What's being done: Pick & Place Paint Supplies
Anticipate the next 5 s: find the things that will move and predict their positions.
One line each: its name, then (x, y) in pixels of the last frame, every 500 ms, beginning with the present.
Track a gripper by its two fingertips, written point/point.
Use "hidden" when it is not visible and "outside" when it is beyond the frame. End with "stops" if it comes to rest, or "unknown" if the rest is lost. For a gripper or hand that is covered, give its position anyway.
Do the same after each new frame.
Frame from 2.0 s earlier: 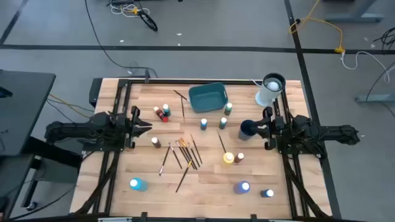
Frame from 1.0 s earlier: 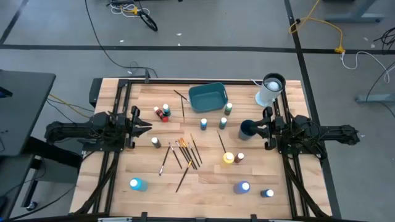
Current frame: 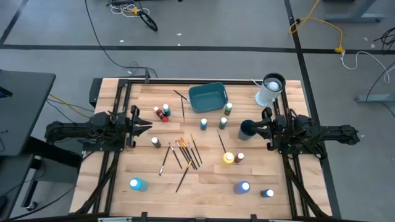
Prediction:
large yellow paint bottle: (228, 159) (228, 159) (228, 159) (228, 159) (228, 159) (228, 159) (227, 159) (225, 159) (218, 139) (217, 109) (216, 97)
robot's left gripper: (153, 124)/(152, 126) (150, 120)/(150, 124) (157, 115)/(156, 124) (156, 110)/(155, 119) (156, 111)/(156, 119) (156, 111)/(156, 119) (156, 111)/(156, 119) (156, 112)/(155, 121) (156, 112)/(155, 121) (156, 111)/(155, 120) (156, 109)/(156, 117)
robot's right gripper: (251, 128)/(251, 124) (259, 126)/(258, 122) (255, 134)/(252, 124) (240, 146)/(236, 136) (228, 159)/(224, 150) (227, 165)/(222, 156) (225, 163)/(222, 157) (221, 159)/(219, 154) (212, 140)/(211, 135) (211, 105)/(212, 100) (210, 88)/(211, 84)

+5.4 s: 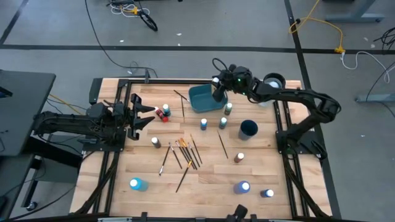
robot's right gripper: (210, 81)/(212, 77) (209, 80)/(211, 77) (210, 81)/(213, 78) (210, 81)/(213, 78) (210, 82)/(214, 77) (211, 84)/(216, 78) (217, 103)/(220, 94) (224, 141)/(222, 130) (239, 172)/(232, 163) (248, 192)/(239, 183) (247, 198)/(239, 189)

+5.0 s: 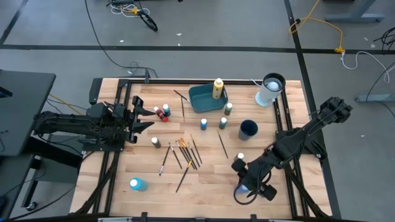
large blue paint bottle: (241, 187) (241, 187) (239, 187) (228, 182) (217, 164) (212, 136) (216, 111) (222, 97) (224, 96) (226, 94) (228, 93)
teal plastic bin: (208, 97) (208, 97) (208, 97) (208, 97) (208, 97) (208, 97) (208, 97) (209, 98) (212, 100) (215, 101) (218, 102)
robot's right gripper: (247, 198)/(239, 189) (246, 193)/(239, 186) (244, 193)/(240, 189) (234, 190)/(230, 185) (220, 172)/(217, 166) (215, 139)/(214, 133) (216, 112)/(216, 106) (223, 94)/(225, 89) (221, 94)/(224, 90) (224, 90)/(227, 86) (226, 87)/(230, 83)

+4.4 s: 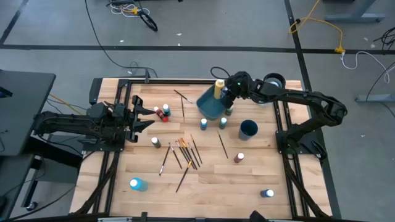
large turquoise paint bottle: (139, 184) (139, 184) (139, 184) (139, 184) (139, 184) (139, 184) (139, 184) (139, 184) (139, 184) (141, 184) (157, 171)
robot's left gripper: (156, 113)/(155, 121) (156, 113)/(155, 121) (156, 113)/(155, 121) (158, 121)/(156, 130) (146, 151)/(139, 158) (151, 164)/(143, 170) (144, 182)/(137, 187) (142, 189)/(133, 195) (141, 188)/(134, 193) (143, 187)/(138, 191) (155, 171)/(153, 176)
robot's right gripper: (224, 91)/(227, 87) (226, 87)/(230, 84) (227, 86)/(231, 82) (224, 86)/(229, 80) (221, 89)/(225, 83) (215, 96)/(219, 88) (214, 98)/(218, 90) (213, 98)/(217, 91) stops

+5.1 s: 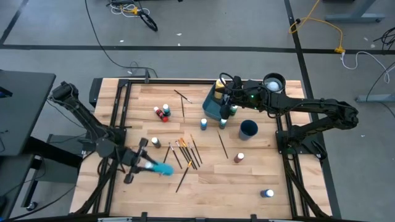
large turquoise paint bottle: (160, 168) (168, 147) (175, 131) (182, 128) (185, 127) (188, 126) (191, 123) (194, 119) (197, 116) stops
robot's left gripper: (158, 165)/(156, 171) (167, 142)/(167, 147) (173, 124)/(174, 129) (184, 120)/(185, 125) (191, 118)/(192, 123) (191, 115)/(192, 124) (175, 105)/(179, 115) (184, 117)/(187, 127) (196, 115)/(199, 128) (203, 114)/(205, 126) (204, 117)/(205, 127)
robot's right gripper: (211, 98)/(214, 90) (206, 119)/(206, 110) (196, 136)/(194, 123) (188, 136)/(187, 123) (187, 134)/(187, 122) (188, 134)/(187, 125) (192, 127)/(192, 117) (198, 122)/(198, 112) (196, 123)/(196, 113) (196, 123)/(196, 113) (196, 120)/(197, 108)

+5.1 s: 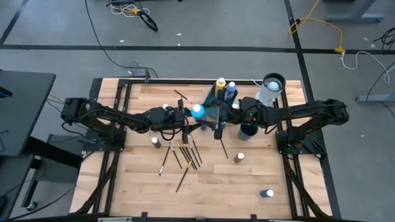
large turquoise paint bottle: (198, 113) (199, 117) (200, 118) (201, 117) (210, 103) (217, 94) stops
robot's right gripper: (197, 118)/(198, 104) (197, 117)/(197, 103) (197, 116)/(197, 107) (199, 113)/(199, 107) (206, 95)/(209, 90) (215, 86)/(218, 83) (215, 87)/(218, 84) (215, 87)/(219, 83) (213, 91)/(219, 85) (216, 118)/(219, 110) (221, 122)/(224, 114)

